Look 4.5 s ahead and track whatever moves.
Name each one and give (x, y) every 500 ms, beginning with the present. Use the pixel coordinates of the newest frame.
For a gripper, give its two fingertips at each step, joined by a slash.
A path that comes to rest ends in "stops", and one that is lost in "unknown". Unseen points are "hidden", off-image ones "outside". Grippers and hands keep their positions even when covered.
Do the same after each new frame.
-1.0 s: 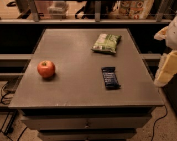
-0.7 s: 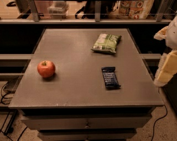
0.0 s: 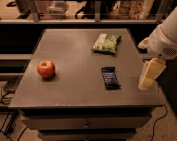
robot gripper: (142, 88)/(139, 46) (130, 89)/(128, 50) (121, 90)/(119, 54) (115, 90)/(113, 58) (111, 91)/(110, 64) (110, 88)/(109, 68) (110, 87)/(109, 69) stops

